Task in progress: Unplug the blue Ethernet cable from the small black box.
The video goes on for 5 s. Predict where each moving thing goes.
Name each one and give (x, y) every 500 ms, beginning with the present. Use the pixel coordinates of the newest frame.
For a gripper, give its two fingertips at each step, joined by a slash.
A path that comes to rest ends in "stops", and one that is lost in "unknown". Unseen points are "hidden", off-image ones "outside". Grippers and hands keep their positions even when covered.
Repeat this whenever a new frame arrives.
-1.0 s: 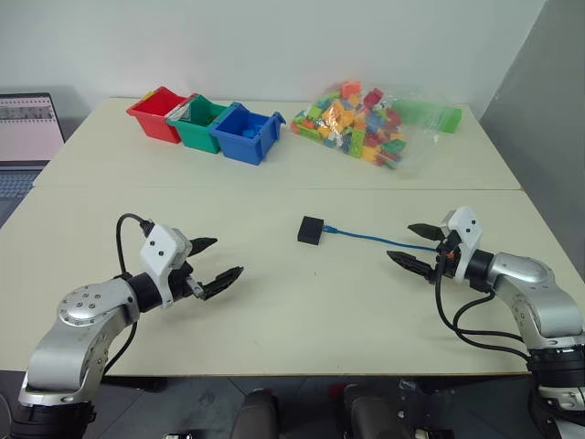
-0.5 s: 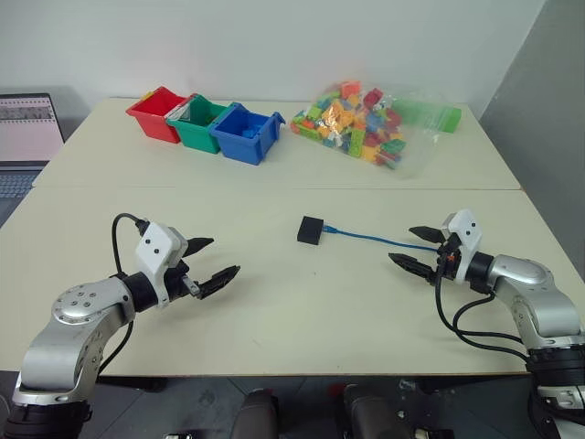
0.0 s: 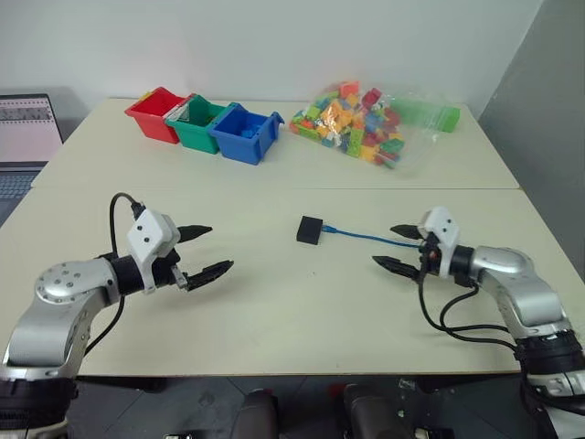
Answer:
small black box: (310, 230) (310, 230) (310, 230) (306, 220) (281, 230) (276, 232) (276, 230) (266, 230) (272, 241) stops
blue Ethernet cable: (459, 259) (459, 259) (459, 259) (455, 256) (426, 258) (420, 256) (420, 255) (410, 252) (414, 257) (418, 259) (419, 259)
left gripper: (213, 229)/(234, 262) (230, 230)/(248, 265) (236, 240)/(250, 273) (239, 223)/(256, 248) (262, 224)/(276, 242) (276, 224)/(281, 235) (277, 229)/(280, 232) (267, 228)/(270, 231) (275, 240)/(276, 244) stops
right gripper: (389, 229)/(372, 257) (345, 215)/(329, 243) (330, 222)/(324, 234) (330, 216)/(327, 222) (307, 217)/(306, 225) (303, 217)/(303, 225) (303, 213)/(303, 221) (296, 207)/(297, 232) (320, 217)/(312, 243) (308, 219)/(298, 238) (303, 219)/(294, 237)

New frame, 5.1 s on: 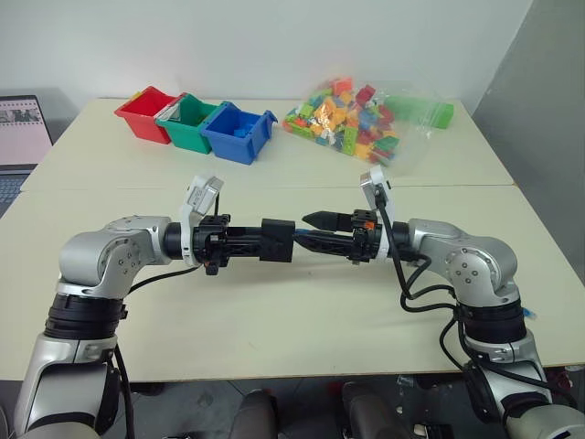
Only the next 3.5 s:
small black box: (277, 241) (276, 240) (275, 243) (266, 241) (249, 242) (247, 221) (184, 203) (179, 209)
blue Ethernet cable: (420, 259) (420, 259) (418, 261) (431, 262) (483, 243) (489, 244) (494, 247) (494, 247)
left gripper: (280, 240)/(281, 244) (279, 239)/(280, 243) (278, 242)/(279, 247) (270, 240)/(271, 244) (252, 241)/(254, 245) (250, 220)/(252, 225) (186, 201)/(193, 206) (175, 207)/(200, 212)
right gripper: (302, 219)/(293, 237) (299, 226)/(293, 238) (295, 232)/(293, 237) (314, 231)/(312, 236) (366, 188)/(362, 192) (363, 188)/(346, 201) (295, 205)/(284, 229) (298, 203)/(286, 226)

